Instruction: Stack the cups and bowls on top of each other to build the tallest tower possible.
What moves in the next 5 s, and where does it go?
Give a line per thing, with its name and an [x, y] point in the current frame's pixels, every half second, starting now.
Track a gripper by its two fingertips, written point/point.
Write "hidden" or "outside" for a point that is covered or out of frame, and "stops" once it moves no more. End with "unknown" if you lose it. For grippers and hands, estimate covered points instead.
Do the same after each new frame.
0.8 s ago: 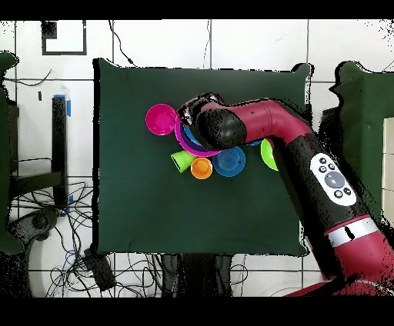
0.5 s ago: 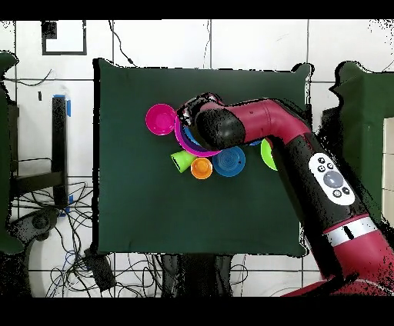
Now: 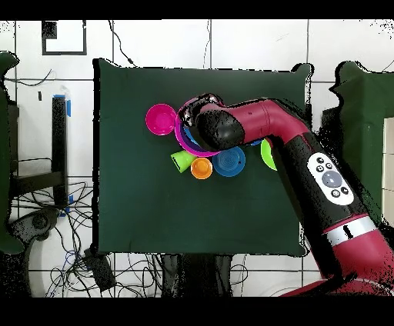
gripper: [188, 105]/[199, 98] [194, 105]/[205, 98] [203, 104]/[214, 96] [213, 101]/[223, 93] [218, 97]/[228, 88] [219, 96]/[229, 87] [217, 97]/[227, 88] [216, 99]/[225, 91] [217, 104]/[227, 95] [217, 108]/[226, 100] [211, 114]/[220, 106]

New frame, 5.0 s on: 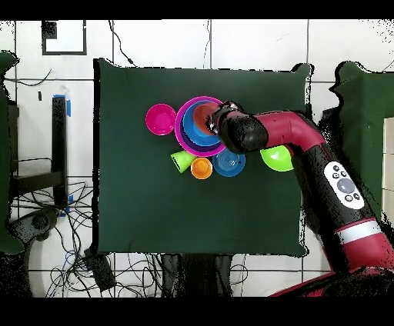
small red bowl: [209, 119] [206, 123] [204, 125] [204, 123] [204, 120] [206, 118] [206, 118] [205, 122] [203, 124] [202, 126] [200, 126]
gripper: [211, 114]/[220, 106] [207, 114]/[215, 105] [204, 117]/[210, 110] [208, 112]/[208, 112] [214, 106]/[214, 106] [213, 110]/[222, 101] [214, 114]/[223, 106] [214, 114]/[220, 109] [217, 111]/[217, 111] [215, 112]/[215, 112] [214, 115]/[214, 115]

